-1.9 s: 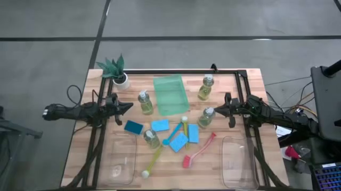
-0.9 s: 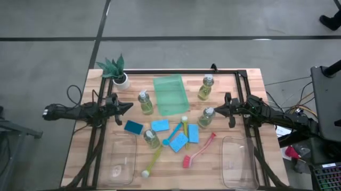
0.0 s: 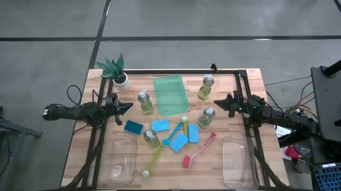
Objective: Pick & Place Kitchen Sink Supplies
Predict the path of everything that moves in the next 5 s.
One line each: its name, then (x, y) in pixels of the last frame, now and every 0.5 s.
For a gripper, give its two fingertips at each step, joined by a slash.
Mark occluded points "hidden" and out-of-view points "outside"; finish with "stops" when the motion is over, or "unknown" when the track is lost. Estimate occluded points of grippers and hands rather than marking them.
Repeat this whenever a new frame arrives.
green soap pump bottle: (206, 89) (206, 89) (206, 89) (206, 89) (206, 89) (206, 87) (204, 79) (190, 76) (174, 76) (163, 78) (160, 82)
robot's right gripper: (214, 100)/(214, 100) (216, 89)/(218, 87) (209, 91)/(215, 85) (207, 92)/(215, 86) (201, 87)/(209, 82) (203, 83)/(210, 78) (201, 75)/(207, 70) (185, 67)/(191, 62) (165, 70)/(169, 64) (157, 76)/(161, 69) (156, 80)/(159, 73)

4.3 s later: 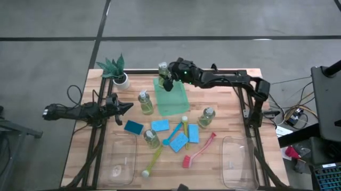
green soap pump bottle: (164, 75) (161, 81) stops
robot's right gripper: (159, 74)/(163, 68) (156, 80)/(159, 74) (156, 80)/(160, 73) (156, 79)/(161, 71) (159, 72)/(165, 63) (177, 79)/(181, 69) (213, 96)/(214, 85) (229, 116)/(228, 107) (221, 124)/(220, 115) (213, 121)/(214, 113) (207, 122)/(208, 112)

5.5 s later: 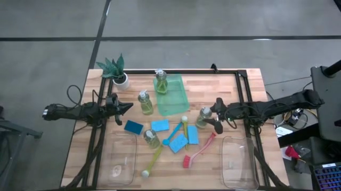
green soap pump bottle: (204, 118) (195, 107) (186, 95) (180, 87) (176, 84) (173, 81) stops
robot's right gripper: (202, 120)/(203, 112) (200, 113)/(201, 106) (190, 93)/(193, 85) (173, 83)/(176, 76) (171, 76)/(174, 71) (170, 79)/(174, 74) (170, 80)/(175, 73) (174, 77)/(179, 69) (180, 85)/(184, 77) (186, 91)/(187, 86) (186, 88)/(186, 88)

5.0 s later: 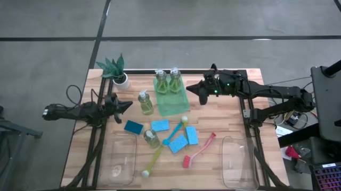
robot's left gripper: (133, 103)/(133, 103) (131, 100)/(132, 101) (131, 100)/(134, 105) (131, 98)/(135, 108) (133, 100)/(137, 108) (135, 97)/(140, 106) (138, 96)/(143, 105) (144, 94)/(149, 103) (147, 93)/(153, 101) (147, 93)/(152, 99) (147, 86)/(151, 93)

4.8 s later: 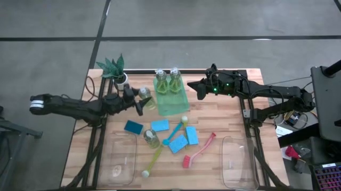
green soap pump bottle: (147, 99) (151, 95) (167, 97) (177, 96) stops
robot's left gripper: (147, 89)/(151, 96) (153, 85)/(157, 93) (170, 87)/(174, 95) (180, 86)/(184, 94) (182, 85)/(186, 92) (181, 85)/(186, 93) (180, 82)/(186, 91) (175, 83)/(179, 93) (151, 97)/(152, 108) (137, 123)/(135, 135) (144, 131)/(142, 142)
robot's right gripper: (187, 84)/(187, 84) (187, 84)/(187, 84) (187, 84)/(187, 84) (191, 76)/(191, 76) (193, 73)/(193, 73) stops

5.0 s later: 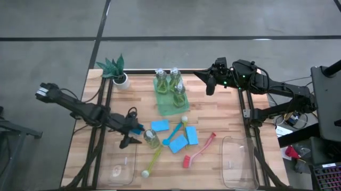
green soap pump bottle: (152, 139) (152, 139) (155, 140) (155, 139) (157, 134) (160, 124) (163, 111) (166, 99) stops
robot's left gripper: (144, 131)/(142, 142) (149, 132)/(147, 144) (156, 135)/(153, 146) (159, 131)/(158, 142) (161, 127)/(160, 137) (159, 106)/(162, 116) (156, 84)/(162, 92) (167, 91)/(172, 98) (168, 91)/(173, 99) (167, 91)/(173, 99) (163, 86)/(170, 94)

